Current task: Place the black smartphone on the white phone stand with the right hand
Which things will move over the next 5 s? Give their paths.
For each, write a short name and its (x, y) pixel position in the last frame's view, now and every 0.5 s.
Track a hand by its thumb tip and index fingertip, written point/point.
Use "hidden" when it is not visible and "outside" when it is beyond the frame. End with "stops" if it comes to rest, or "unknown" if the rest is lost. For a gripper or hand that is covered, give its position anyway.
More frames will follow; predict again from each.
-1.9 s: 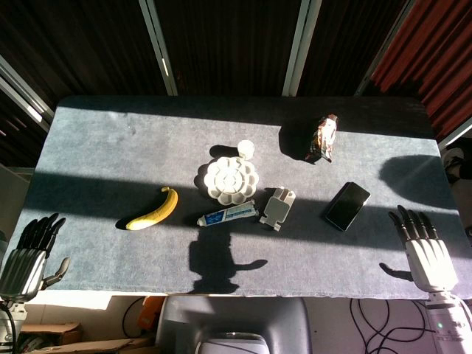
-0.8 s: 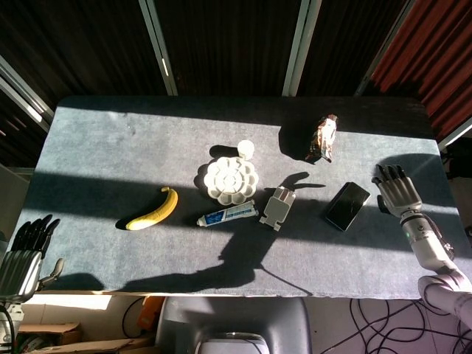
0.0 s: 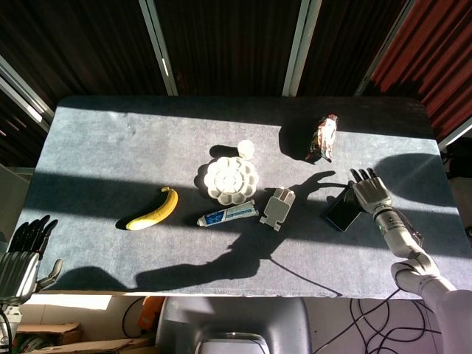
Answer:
black smartphone: (347, 207) (353, 218) (355, 221) (355, 221) (355, 221) (355, 221) (354, 223) (354, 226) (355, 219) (351, 208) (327, 197)
right robot hand: (353, 192)/(349, 182) (369, 222)/(362, 199) (369, 235)/(360, 200) (363, 239)/(355, 204) (360, 238)/(355, 204) (360, 236)/(357, 204) (362, 237)/(359, 207) (363, 239)/(361, 209) (364, 231)/(360, 202) (362, 219)/(352, 192) (332, 210)/(323, 185)

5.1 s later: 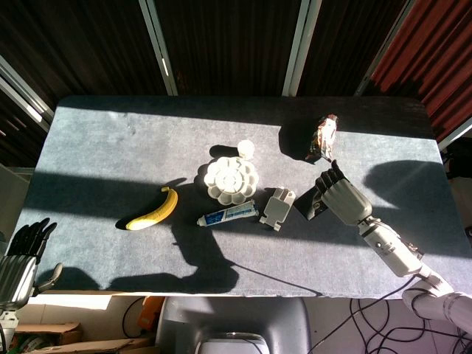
black smartphone: (321, 195) (286, 200) (283, 203) (288, 199) (290, 197) (291, 195) (287, 199) (283, 202) stops
left robot hand: (60, 264)/(55, 223) (54, 263)/(47, 223) (56, 263)/(50, 223) (58, 262)/(53, 222) (64, 262)/(59, 222) (67, 264)/(65, 223) (69, 265)/(67, 224) stops
right robot hand: (325, 209)/(316, 184) (294, 211)/(280, 188) (291, 213)/(274, 190) (293, 210)/(277, 187) (294, 210)/(278, 188) (294, 209)/(278, 187) (291, 212)/(273, 192) (287, 215)/(268, 195) (287, 215)/(267, 194) (287, 215)/(266, 193) (286, 215)/(263, 189)

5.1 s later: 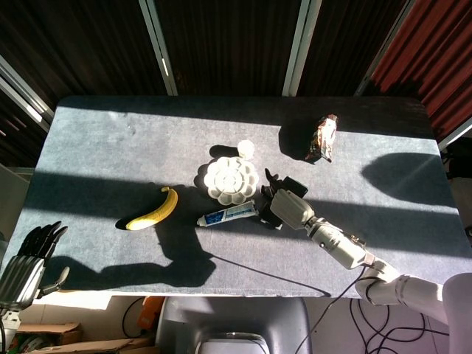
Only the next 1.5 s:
right robot hand: (286, 215)/(262, 187) (285, 215)/(257, 184) (284, 218)/(262, 185) (334, 229)/(331, 186)

